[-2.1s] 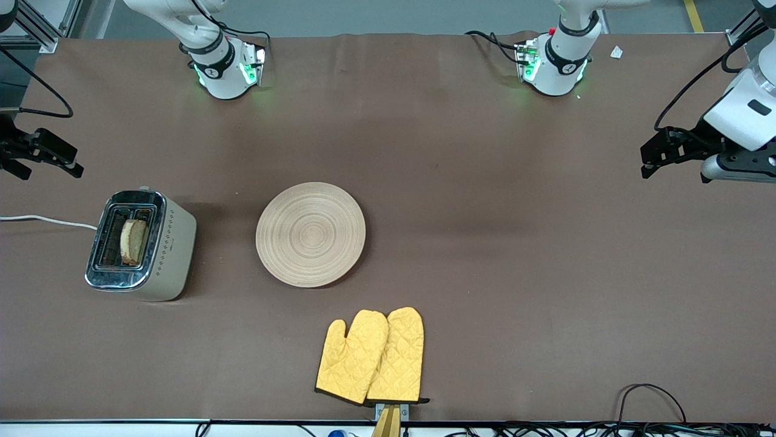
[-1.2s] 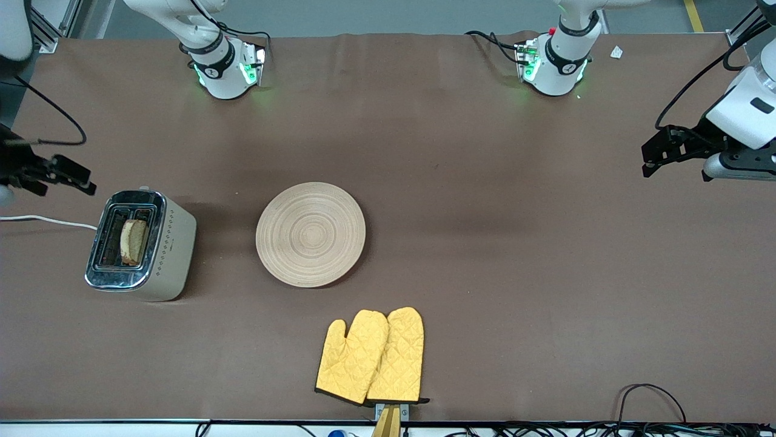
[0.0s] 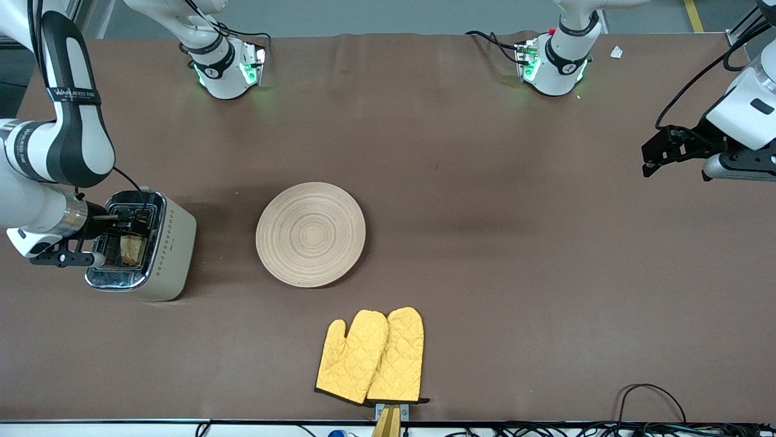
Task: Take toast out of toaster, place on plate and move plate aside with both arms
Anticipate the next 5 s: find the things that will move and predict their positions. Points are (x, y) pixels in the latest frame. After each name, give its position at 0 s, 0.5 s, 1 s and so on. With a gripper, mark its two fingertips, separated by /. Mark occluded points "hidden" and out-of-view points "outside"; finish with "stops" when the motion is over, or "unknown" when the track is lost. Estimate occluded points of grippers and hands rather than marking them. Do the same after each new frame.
slice of toast: (136, 242) (124, 240) (173, 224) (261, 232) (319, 236) (302, 229) stops
robot's left gripper: (646, 173)/(700, 177) (646, 173)/(701, 177) (646, 173)/(701, 177) (646, 173)/(701, 177) (646, 173)/(701, 177) (646, 173)/(701, 177) (646, 175)/(700, 178) (567, 189)/(603, 196) (441, 237)/(467, 239) (362, 247)/(385, 244) (351, 247)/(369, 246)
robot's right gripper: (116, 233)/(146, 233) (111, 231)/(115, 231) (151, 209)/(155, 208) (262, 226)/(265, 225) (315, 223)/(318, 223) (270, 218)/(281, 217) (225, 216)/(253, 212) (113, 207)/(151, 202) (46, 199)/(92, 195) (31, 196)/(79, 191) (15, 187)/(65, 183)

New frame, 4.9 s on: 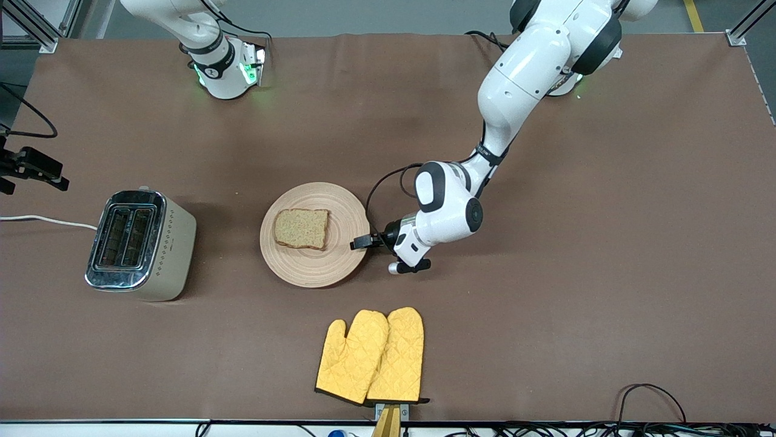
slice of toast: (302, 229) (299, 230) (296, 240) (347, 238) (410, 241) (472, 245) (535, 249) stops
round wooden plate: (315, 234) (313, 236) (311, 237) (365, 237) (429, 240) (492, 244) (556, 248) stops
robot's left gripper: (350, 247)/(372, 245) (356, 247)/(361, 247) (352, 247)/(356, 247) (410, 251)/(412, 252) (548, 252)/(549, 253) (604, 258)/(604, 260) (609, 263)/(609, 264) (632, 260)/(637, 272) (615, 243)/(648, 260) (642, 198)/(691, 211) (641, 169)/(692, 177)
robot's right gripper: (14, 189)/(64, 186) (20, 188)/(68, 186) (33, 189)/(82, 187) (31, 188)/(80, 186) (21, 185)/(68, 185) (25, 186)/(73, 185) (25, 186)/(73, 185) (25, 185)/(73, 184) (34, 187)/(82, 184) stops

